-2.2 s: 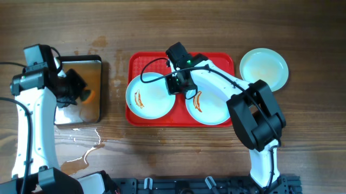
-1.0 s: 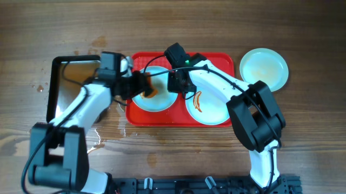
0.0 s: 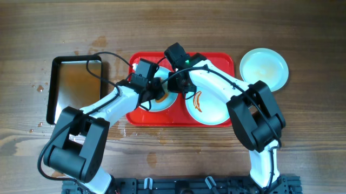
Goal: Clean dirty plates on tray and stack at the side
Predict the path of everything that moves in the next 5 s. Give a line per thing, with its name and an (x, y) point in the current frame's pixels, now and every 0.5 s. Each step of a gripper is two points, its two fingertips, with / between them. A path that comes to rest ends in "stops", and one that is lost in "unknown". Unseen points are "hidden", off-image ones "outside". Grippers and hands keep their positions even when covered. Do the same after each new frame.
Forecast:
orange sponge: (160, 92) (157, 89) (157, 85) (156, 81) (157, 84) (157, 88) (155, 92) (153, 90) (152, 85) (147, 86) (142, 88)
robot's left gripper: (157, 90)/(157, 89) (136, 87)/(136, 87) (144, 76)/(144, 76) (155, 78)/(155, 78) (131, 82)/(131, 82) (140, 79)/(140, 79) (151, 92)/(151, 92) (127, 92)/(127, 92) (141, 80)/(142, 80) (153, 89)/(153, 89) (129, 86)/(129, 86)

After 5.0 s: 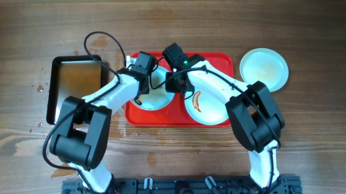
orange sponge: (142, 88) (139, 82) (152, 92) (142, 90) (121, 86) (102, 88) (91, 91) stops
light blue plate: (152, 88) (154, 88) (154, 88) (154, 89) (154, 90) (156, 82) (163, 70) (165, 67) (167, 67) (179, 63) (234, 46)
robot's left gripper: (129, 86)/(129, 86) (125, 77)/(125, 77) (150, 91)/(150, 91) (132, 94)/(132, 94) (119, 74)/(119, 74) (97, 89)/(97, 89) (86, 90)/(86, 90) stops
robot's right gripper: (175, 89)/(175, 89) (177, 89)/(177, 89) (177, 89)/(177, 89) (177, 89)/(177, 89) (177, 89)/(177, 89) (179, 74)/(179, 74) (182, 59)/(182, 59) (170, 33)/(170, 33) (167, 33)/(167, 33) (175, 59)/(175, 59) (257, 48)/(257, 48)

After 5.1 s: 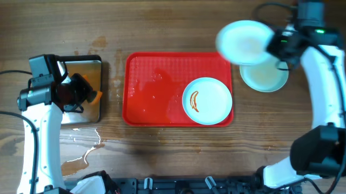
orange sponge: (91, 92) (91, 91) (91, 91) (91, 91) (91, 91) (91, 91) (91, 91) (95, 90) (101, 89) (106, 88) (112, 87)
light blue plate: (245, 43) (271, 66) (264, 69) stops
light blue plate: (207, 101) (207, 101) (207, 101) (207, 101) (207, 101) (207, 101) (205, 101) (192, 100) (175, 99) (172, 99) (171, 96)
robot's left gripper: (87, 91)/(87, 91) (87, 90)/(87, 90) (87, 89)/(87, 89) (87, 90)/(87, 90) (87, 89)/(87, 89) (87, 89)/(87, 89) (87, 89)/(87, 89) (87, 89)/(87, 89) (100, 87)/(100, 87) (103, 88)/(104, 88) (106, 87)/(107, 87)
robot's right gripper: (274, 51)/(274, 51) (287, 77)/(294, 85) (242, 73)/(253, 84) (216, 91)/(237, 90) (220, 98)/(233, 99) (221, 101)/(233, 102) (218, 106)/(229, 107) (205, 103)/(211, 103) (189, 98)/(197, 98) (191, 89)/(197, 89) (194, 93)/(194, 93)

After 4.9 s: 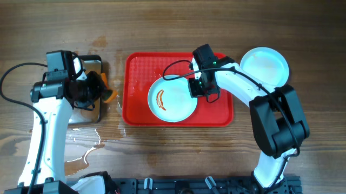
orange sponge: (106, 89) (135, 81) (164, 87) (163, 88) (157, 86) (151, 85) (147, 86) (144, 86) (144, 86) (143, 85) (149, 81)
light blue plate: (172, 98) (168, 88) stops
robot's left gripper: (104, 88)/(104, 88) (134, 80)/(134, 80) (162, 85)/(162, 85) (163, 92)/(163, 92) (145, 89)/(145, 89) (157, 80)/(157, 80) (147, 83)/(147, 83) (138, 70)/(138, 70) (161, 81)/(161, 81) (137, 87)/(137, 87) (146, 75)/(146, 75)
robot's right gripper: (194, 94)/(195, 94) (190, 87)/(190, 87) (189, 89)/(189, 89) (189, 89)/(189, 89) (189, 89)/(189, 89) (189, 89)/(189, 89) (189, 88)/(190, 88) (188, 88)/(189, 88) (189, 88)/(190, 88) (184, 89)/(184, 89) (189, 88)/(189, 88)

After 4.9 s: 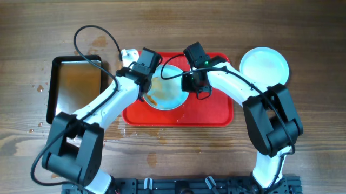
orange sponge: (143, 85) (155, 83) (156, 85) (154, 84) (155, 91) (136, 86) (101, 82) (69, 85) (77, 83) (117, 76) (164, 83)
light blue plate: (165, 87) (166, 87) (165, 88) (165, 87) (166, 88) (170, 87) (173, 86) (167, 61) (166, 66) (176, 72) (166, 85)
robot's left gripper: (130, 77)/(131, 77) (165, 79)/(165, 79) (144, 83)/(144, 83) (146, 76)/(146, 76) (156, 91)/(157, 91) (132, 87)/(132, 87) (94, 71)/(94, 71) (64, 83)/(64, 83) (65, 83)/(65, 82) (119, 73)/(119, 73) (163, 82)/(163, 82)
robot's right gripper: (189, 88)/(189, 88) (189, 88)/(189, 88) (188, 88)/(188, 88) (188, 88)/(189, 88) (189, 88)/(189, 88) (188, 88)/(188, 88) (200, 61)/(200, 60) (169, 42)/(169, 41) (180, 55)/(180, 55) (200, 75)/(200, 75) (189, 86)/(189, 86)

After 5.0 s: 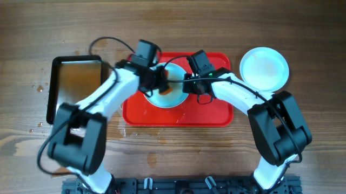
orange sponge: (164, 83) (156, 92) (144, 81) (149, 88) (146, 86) (70, 85) (74, 90) (76, 91) (77, 91) (77, 90) (76, 84)
light blue plate: (166, 85) (166, 85) (164, 86) (164, 87) (164, 87) (163, 66) (176, 47) (182, 59) (242, 48) (264, 70) (264, 70)
robot's left gripper: (163, 82)/(163, 82) (151, 91)/(151, 91) (132, 74)/(132, 74) (162, 90)/(162, 90) (130, 81)/(130, 81) (64, 81)/(64, 81) (67, 89)/(67, 89) (70, 88)/(70, 88) (70, 88)/(70, 88) (70, 87)/(70, 87) (70, 82)/(71, 81)
robot's right gripper: (189, 86)/(189, 86) (189, 86)/(189, 86) (188, 87)/(188, 87) (188, 87)/(188, 87) (188, 87)/(188, 87) (187, 56)/(188, 56) (185, 30)/(185, 30) (191, 50)/(191, 49) (261, 49)/(261, 49) (281, 73)/(291, 83) (212, 69)/(226, 75)

